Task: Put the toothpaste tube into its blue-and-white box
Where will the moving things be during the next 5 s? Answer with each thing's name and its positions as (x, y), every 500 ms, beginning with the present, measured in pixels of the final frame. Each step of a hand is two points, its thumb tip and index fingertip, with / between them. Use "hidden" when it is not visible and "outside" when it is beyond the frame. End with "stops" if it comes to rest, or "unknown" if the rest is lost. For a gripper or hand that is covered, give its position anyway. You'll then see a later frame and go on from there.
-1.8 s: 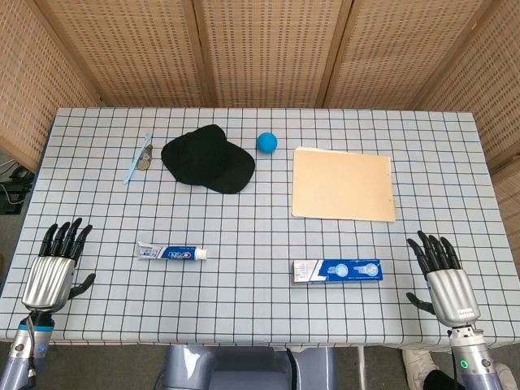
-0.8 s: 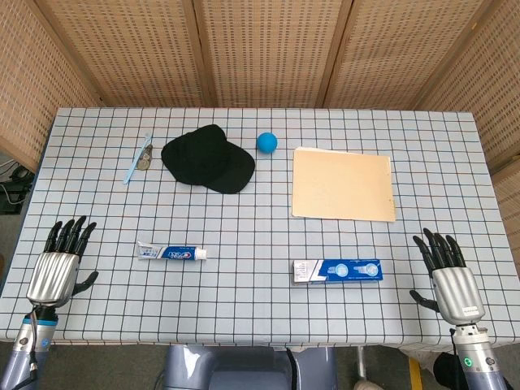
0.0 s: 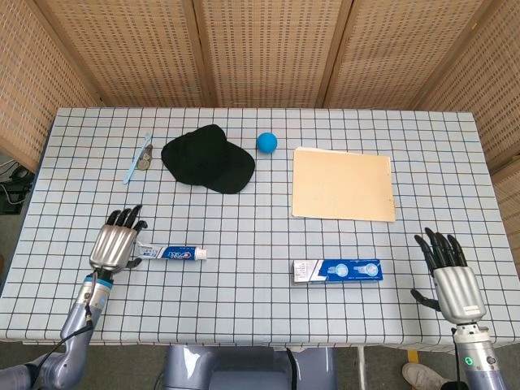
toothpaste tube: (172, 253) (172, 253) (172, 253) (172, 248) (164, 236) (151, 230) (143, 228) (143, 227) (146, 227) (162, 222) (173, 208)
blue-and-white toothpaste box: (337, 271) (337, 271) (337, 271) (337, 271) (337, 271) (337, 271) (337, 271) (337, 271) (329, 271) (316, 256) (308, 237)
left robot hand: (141, 259)/(146, 226) (151, 261)/(157, 230) (160, 261)/(166, 235) (163, 255)/(168, 236) (153, 243)/(156, 228) (139, 238)/(141, 222) (131, 237)/(134, 222) (131, 237)/(134, 222) (134, 238)/(137, 222) (148, 232)/(151, 215) (158, 218)/(162, 200)
right robot hand: (411, 290)/(415, 236) (412, 290)/(416, 235) (412, 290)/(417, 235) (412, 290)/(418, 235) (405, 293)/(407, 238) (382, 291)/(377, 242) (363, 290)/(355, 245) (358, 288)/(354, 254) (349, 285)/(346, 257) (335, 273)/(336, 245) (325, 257)/(327, 228)

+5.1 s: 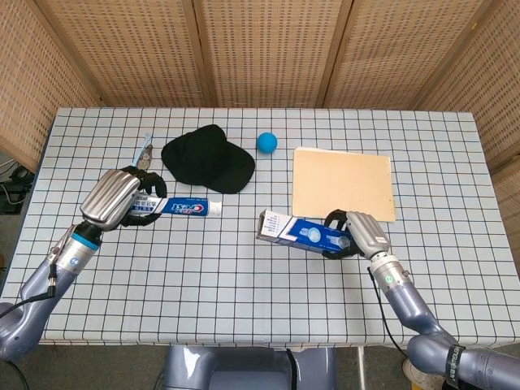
toothpaste tube: (175, 206) (184, 198) (199, 197) (215, 203) (233, 205) (269, 202) hidden hidden hidden hidden hidden
blue-and-white toothpaste box: (306, 233) (306, 224) (306, 220) (304, 222) (299, 221) (297, 210) (310, 200) (312, 202) (322, 215) (319, 245) (318, 259)
left robot hand: (159, 214)/(163, 197) (170, 206)/(176, 188) (186, 204)/(191, 187) (203, 209)/(207, 192) (218, 210)/(225, 193) (241, 202)/(260, 180) (265, 195)/(290, 158) (234, 195)/(256, 156) (180, 219)/(195, 183) (141, 241)/(150, 207) (113, 259)/(116, 222)
right robot hand: (323, 253)/(326, 225) (323, 244)/(326, 215) (322, 240)/(326, 211) (321, 243)/(325, 213) (316, 242)/(320, 212) (314, 236)/(319, 203) (326, 227)/(331, 193) (330, 230)/(336, 197) (340, 238)/(346, 209) (337, 264)/(341, 236) (352, 278)/(353, 235)

